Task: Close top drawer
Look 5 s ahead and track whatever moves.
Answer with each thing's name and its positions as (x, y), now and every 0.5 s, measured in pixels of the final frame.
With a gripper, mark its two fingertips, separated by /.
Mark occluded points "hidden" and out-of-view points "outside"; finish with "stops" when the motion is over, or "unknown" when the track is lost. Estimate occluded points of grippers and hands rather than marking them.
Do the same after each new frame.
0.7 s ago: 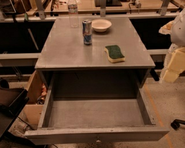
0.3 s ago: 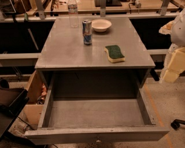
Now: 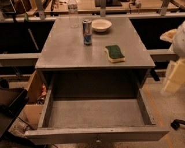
gray top drawer: (97, 108) (97, 108) (97, 108) (97, 108) (97, 108) (97, 108) (97, 108) (97, 108) (96, 104) (96, 99) (95, 94)
robot gripper with yellow fingers: (161, 38)/(163, 94) (168, 72)/(167, 113) (167, 97)/(165, 125) (162, 117)/(161, 134) (157, 137)/(156, 142) (136, 144)/(135, 147) (124, 147)/(124, 147) (118, 142)/(116, 145) (115, 135)/(113, 139) (113, 128)/(111, 132) (112, 121)/(110, 126)

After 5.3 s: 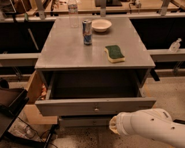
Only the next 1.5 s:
gray top drawer: (95, 88) (95, 85) (95, 80) (94, 78)
robot gripper with yellow fingers: (112, 121)/(110, 126) (112, 109)/(110, 113) (112, 103)/(110, 108) (111, 101)/(109, 106)

